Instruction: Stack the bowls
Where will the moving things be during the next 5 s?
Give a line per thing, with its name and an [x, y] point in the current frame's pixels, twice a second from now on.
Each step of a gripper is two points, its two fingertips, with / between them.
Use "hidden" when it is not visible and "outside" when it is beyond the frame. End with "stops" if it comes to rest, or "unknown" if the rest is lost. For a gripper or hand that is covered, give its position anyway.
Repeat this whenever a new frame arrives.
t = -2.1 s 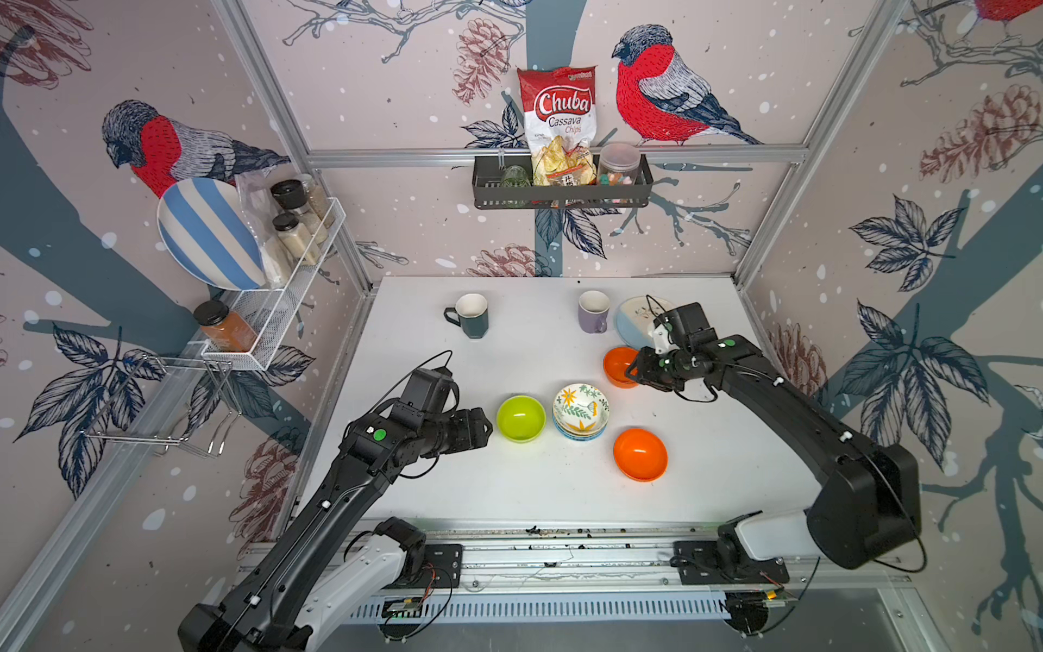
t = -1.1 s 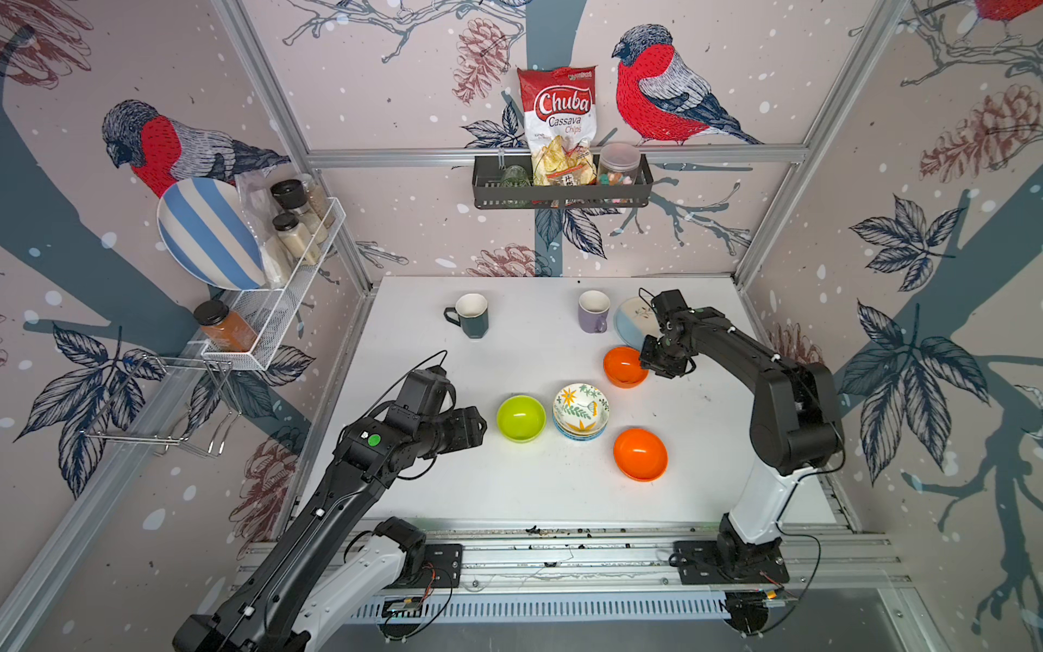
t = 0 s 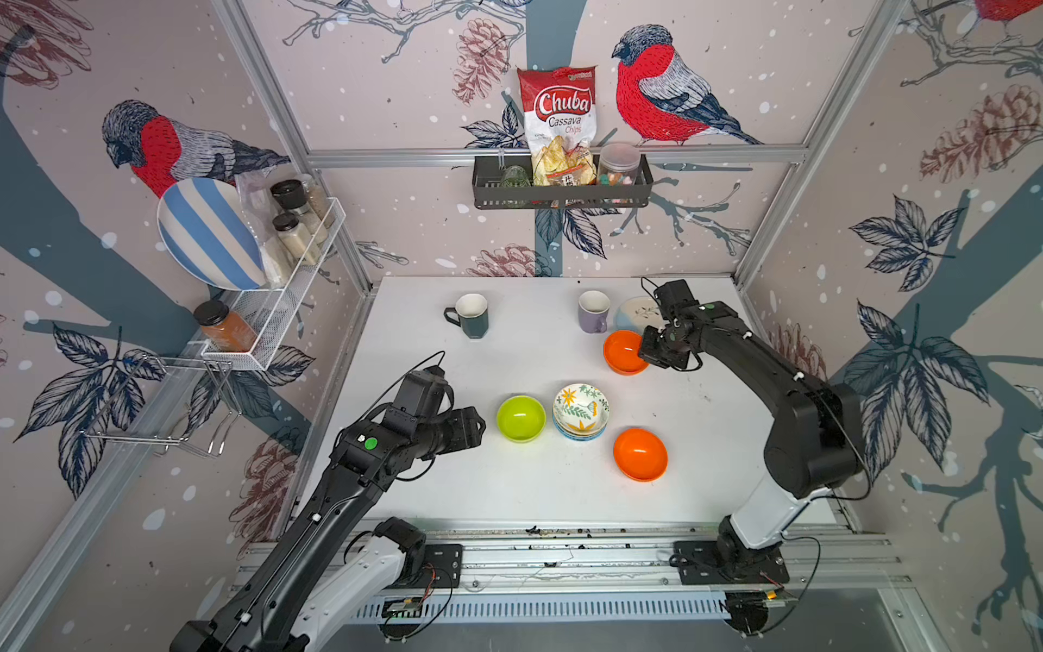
orange bowl: [626, 352] [586, 383] [547, 412] [532, 419] [527, 424] [523, 423] [520, 419] stops
robot's left gripper: [453, 432]/[484, 425] [468, 413]/[494, 407] [492, 417]/[512, 415] [499, 422]/[512, 421] [500, 422]/[507, 421] [498, 421]/[499, 421] stops
robot's right gripper: [646, 359]/[647, 360] [610, 382]/[611, 382] [568, 407]/[569, 407] [555, 412]/[556, 412] [551, 417]/[553, 416] [543, 417]/[551, 415] [572, 378]/[594, 379] [619, 370]/[641, 376] [618, 373]/[640, 379] stops

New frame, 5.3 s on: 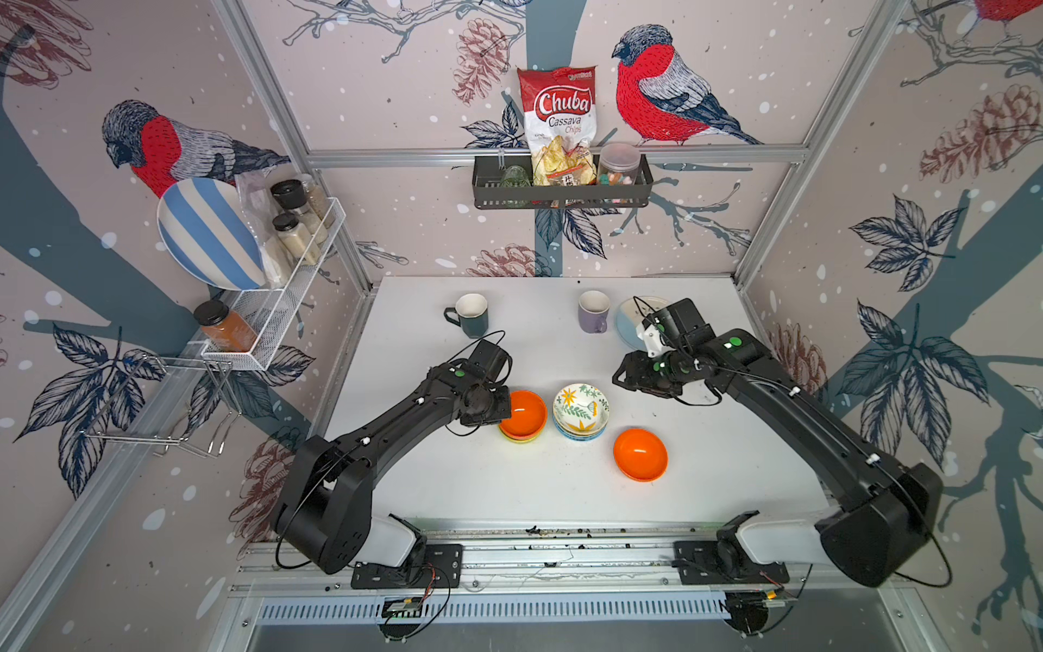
robot's left gripper: [499, 415]/[500, 415] [499, 416]/[500, 416] [499, 416]/[500, 416] [500, 417]/[501, 417] [501, 417]/[502, 416] [500, 419]/[502, 418] [500, 418]/[501, 418] [500, 419]/[501, 418] [497, 419]/[505, 418] [489, 409]/[500, 407] [468, 424]/[482, 421]
robot's right gripper: [614, 381]/[635, 385] [614, 380]/[635, 385] [614, 381]/[634, 385] [613, 381]/[634, 385] [613, 382]/[634, 386] [613, 383]/[634, 387] [613, 384]/[634, 388] [612, 385]/[633, 389] [612, 385]/[633, 389] [626, 374]/[648, 379] [655, 427]/[677, 433]

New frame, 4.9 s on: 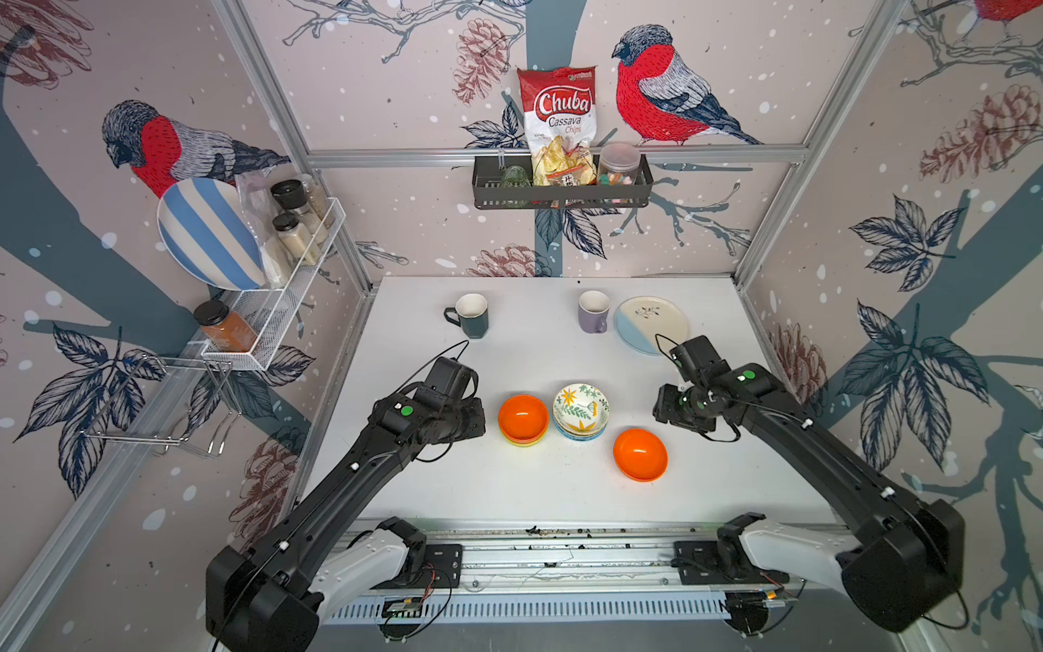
orange bowl: [641, 453] [641, 453] [640, 450] [638, 433] [636, 416] [608, 403] [565, 407] [547, 413] [542, 416] [538, 415] [532, 413]
robot's left gripper: [470, 423]/[483, 419] [465, 428]/[480, 425] [465, 430]/[480, 427] [465, 430]/[479, 427] [474, 417]/[488, 414] [495, 399]/[509, 395] [505, 401]/[519, 398] [508, 407]/[519, 406] [510, 412]/[519, 410] [514, 414]/[518, 413] [508, 410]/[509, 409]
robot's right gripper: [654, 413]/[676, 419] [657, 453]/[674, 457] [657, 455]/[665, 457] [660, 452]/[661, 453] [666, 426]/[667, 427] [633, 403]/[634, 403] [585, 406]/[585, 406] [570, 409]/[571, 409] [566, 411]/[567, 411] [564, 411]/[565, 410] [555, 402]/[574, 400]

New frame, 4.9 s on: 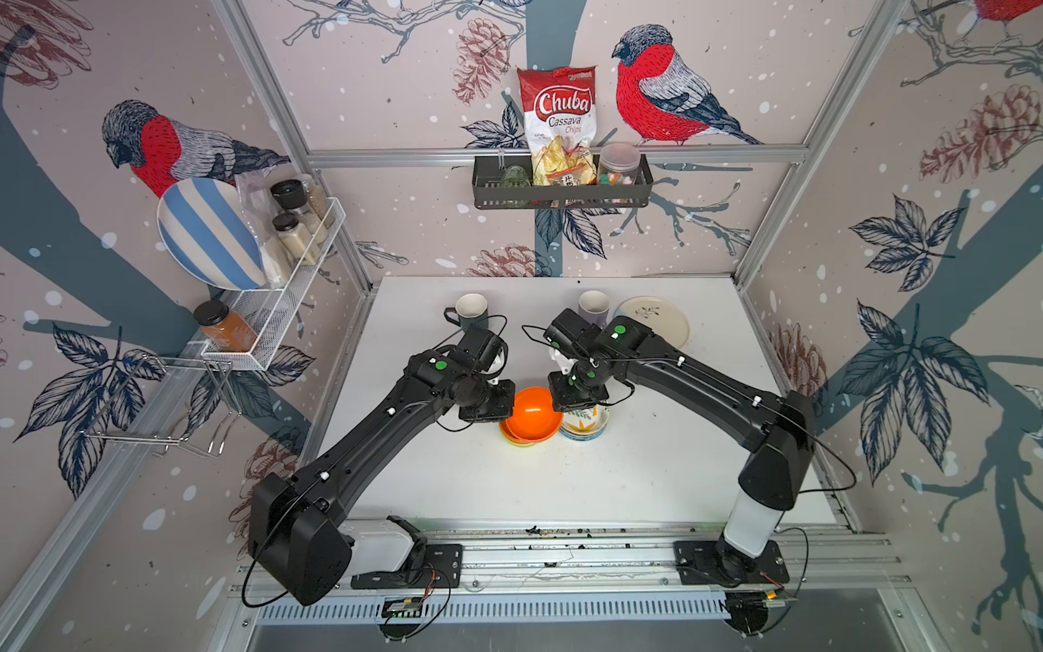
robot's right gripper: [556, 408]/[565, 406] [601, 372]/[623, 375] [617, 385]/[640, 388] [617, 386]/[639, 390] stops

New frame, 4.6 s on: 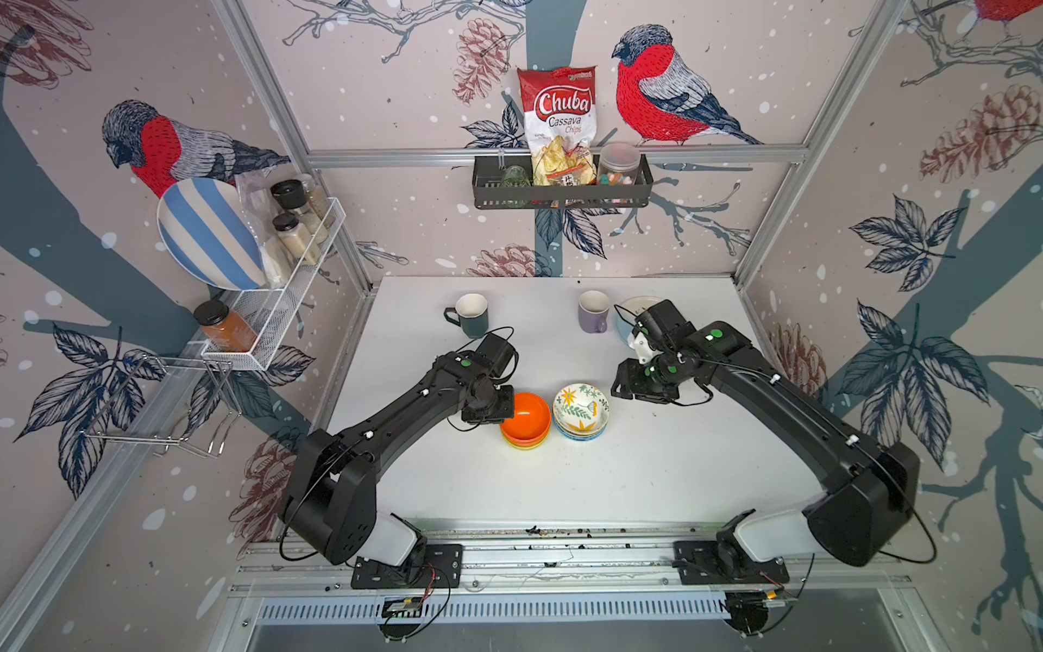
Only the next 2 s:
robot's left gripper: [499, 417]/[503, 416] [493, 414]/[503, 413] [406, 394]/[449, 387] [388, 388]/[427, 379] [402, 370]/[440, 366]
robot's right gripper: [613, 393]/[634, 396] [614, 390]/[637, 393] [693, 372]/[736, 390] [715, 376]/[755, 396] [694, 362]/[733, 374]

